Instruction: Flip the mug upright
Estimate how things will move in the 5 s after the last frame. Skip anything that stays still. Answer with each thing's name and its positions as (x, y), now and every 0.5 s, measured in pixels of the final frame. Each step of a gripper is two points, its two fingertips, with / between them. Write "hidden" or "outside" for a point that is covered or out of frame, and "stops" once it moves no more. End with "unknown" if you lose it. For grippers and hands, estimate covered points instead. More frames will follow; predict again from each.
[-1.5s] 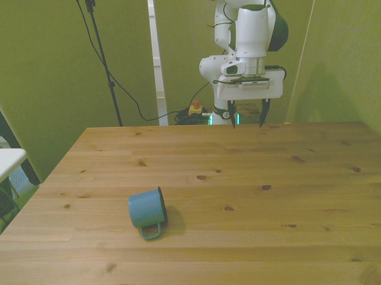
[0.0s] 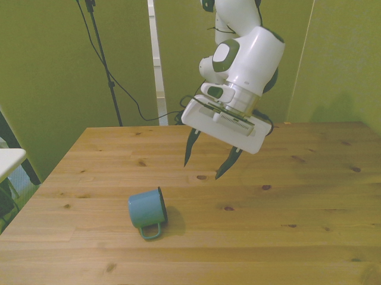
blue enamel mug: (148, 211) (148, 211) (148, 211) (148, 211) (148, 211) (147, 211) (144, 212) (142, 214) (148, 206) (167, 184) (198, 163)
gripper: (187, 164)/(216, 176) (159, 175)/(188, 190) (149, 169)/(175, 187) (145, 181)/(171, 201) (132, 183)/(157, 204) (130, 185)/(155, 207) (130, 187)/(154, 208) (136, 192)/(150, 204) (145, 195)/(148, 198) (155, 173)/(155, 173) (186, 144)/(186, 144)

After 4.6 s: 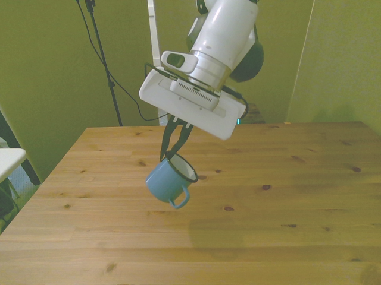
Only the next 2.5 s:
blue enamel mug: (171, 179) (205, 159) (237, 167) (249, 182) stops
gripper: (160, 164)/(160, 164) (190, 142)/(190, 142) (225, 154)/(225, 154) (234, 178)/(234, 178) (234, 180)/(234, 180) (229, 177)/(237, 175)

